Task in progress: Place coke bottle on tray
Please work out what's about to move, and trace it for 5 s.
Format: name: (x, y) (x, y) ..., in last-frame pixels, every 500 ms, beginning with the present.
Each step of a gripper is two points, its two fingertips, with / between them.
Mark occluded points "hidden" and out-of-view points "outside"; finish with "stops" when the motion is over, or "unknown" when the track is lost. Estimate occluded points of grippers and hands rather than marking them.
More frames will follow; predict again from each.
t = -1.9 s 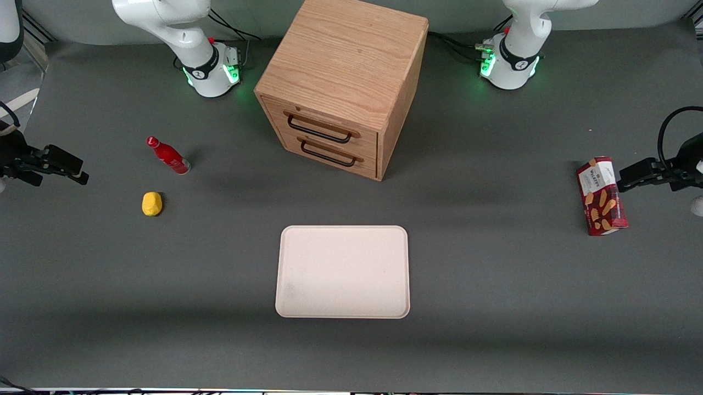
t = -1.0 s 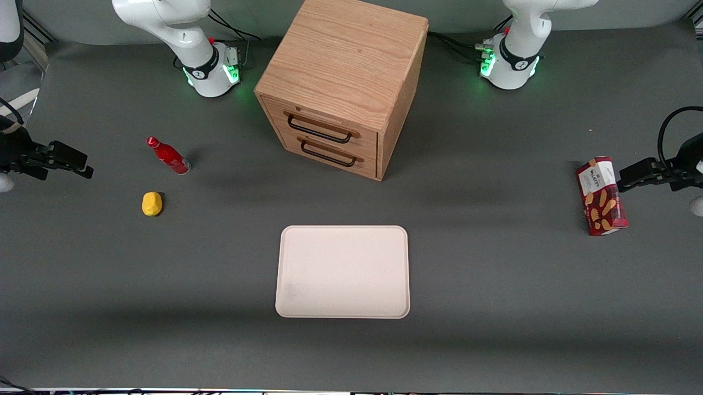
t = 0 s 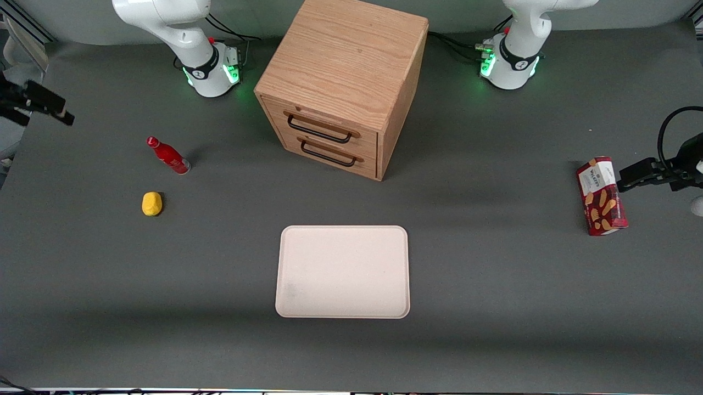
red coke bottle: (169, 156) (169, 156) (169, 156) (169, 156) (169, 156) (169, 156) (169, 156) (169, 156) (171, 157) (168, 156) (138, 158)
gripper: (30, 123)/(71, 122) (41, 87)/(80, 86) (62, 96)/(99, 95) (93, 121)/(126, 121) (121, 136)/(151, 136) (137, 143)/(165, 143) (141, 146)/(168, 147) (142, 146)/(168, 147) (154, 148)/(162, 148) (150, 147)/(159, 147) (117, 147)/(127, 148)

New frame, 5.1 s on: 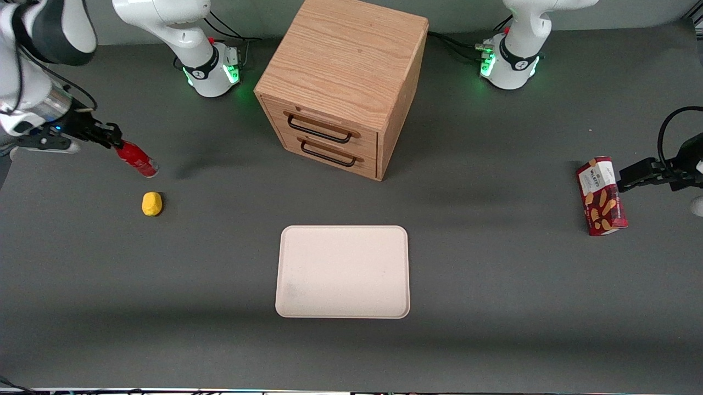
red coke bottle: (135, 158) (97, 129) (80, 114) (131, 159) (191, 198) (278, 218) (284, 238) (290, 261) (292, 270) stops
gripper: (112, 146)/(123, 147) (66, 115)/(78, 116) (41, 95)/(54, 96) (87, 147)/(101, 146) (163, 191)/(177, 190) (259, 208)/(273, 210) (264, 225)/(277, 228) (273, 252)/(286, 254) (277, 263)/(289, 265) (279, 266)/(290, 269) (273, 266)/(296, 271)

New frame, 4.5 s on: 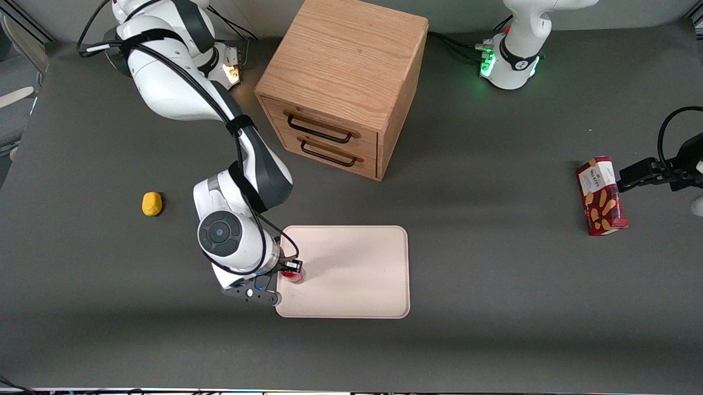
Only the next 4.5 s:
gripper: (279, 266)/(290, 269) (273, 266)/(296, 271) (265, 263)/(298, 270) (228, 217)/(267, 225) (184, 171)/(225, 179) (115, 157)/(157, 160) (89, 149)/(129, 150) (85, 157)/(123, 159) (64, 158)/(102, 159) (45, 157)/(86, 158)

